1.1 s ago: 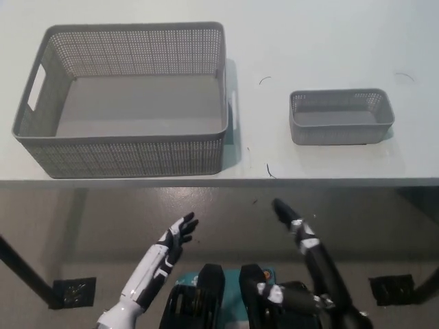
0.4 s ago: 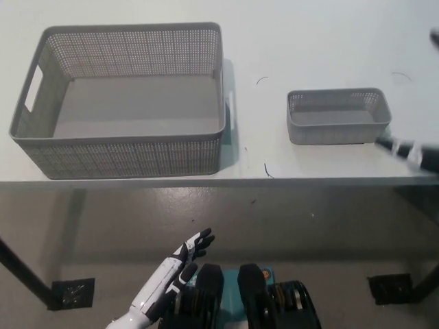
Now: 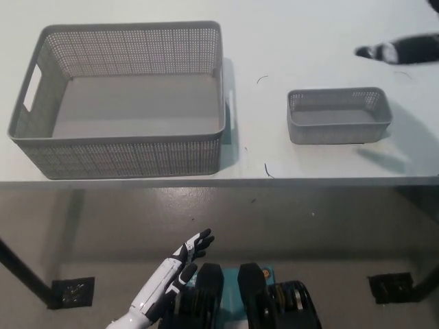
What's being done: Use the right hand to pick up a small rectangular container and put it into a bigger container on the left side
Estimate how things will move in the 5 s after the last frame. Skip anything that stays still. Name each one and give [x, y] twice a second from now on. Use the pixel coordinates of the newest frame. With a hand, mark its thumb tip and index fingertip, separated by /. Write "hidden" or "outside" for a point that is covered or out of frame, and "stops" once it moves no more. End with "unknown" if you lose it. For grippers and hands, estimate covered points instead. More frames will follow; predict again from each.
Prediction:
small gray rectangular basket: [341, 116] [341, 116] [341, 116] [341, 116] [341, 116] [341, 119] [336, 121] [331, 87] [328, 31] hidden [111, 0]
left hand: [195, 265]/[209, 230] [194, 265]/[209, 230] [193, 263]/[207, 227] [195, 262]/[208, 225] [196, 263]/[208, 227] [195, 263]/[207, 226] [194, 263]/[206, 226] stops
right hand: [355, 52]/[412, 0] [319, 79]/[293, 8] [334, 105]/[308, 54] [340, 107]/[314, 59] [345, 127]/[322, 82] [342, 139]/[324, 94] [328, 143]/[322, 97] [318, 108]/[322, 64] [314, 50]/[327, 11] outside [72, 0]/[84, 0]

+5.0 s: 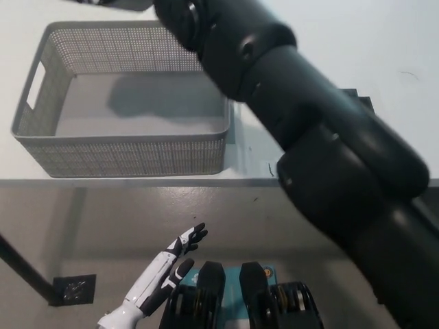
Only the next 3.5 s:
small gray rectangular basket: [111, 0] [101, 52] [141, 114] stops
left hand: [192, 260]/[204, 223] [195, 261]/[207, 225] [202, 256]/[215, 221] [202, 268]/[215, 232] [200, 267]/[213, 233] [200, 266]/[212, 233] [196, 256]/[207, 223] [187, 243]/[196, 210]
right hand: [72, 0]/[84, 0] [93, 80]/[89, 15] [124, 112]/[110, 40] [126, 77]/[115, 3] outside [255, 99]/[271, 36] [242, 250]/[262, 164] [228, 282]/[263, 195]

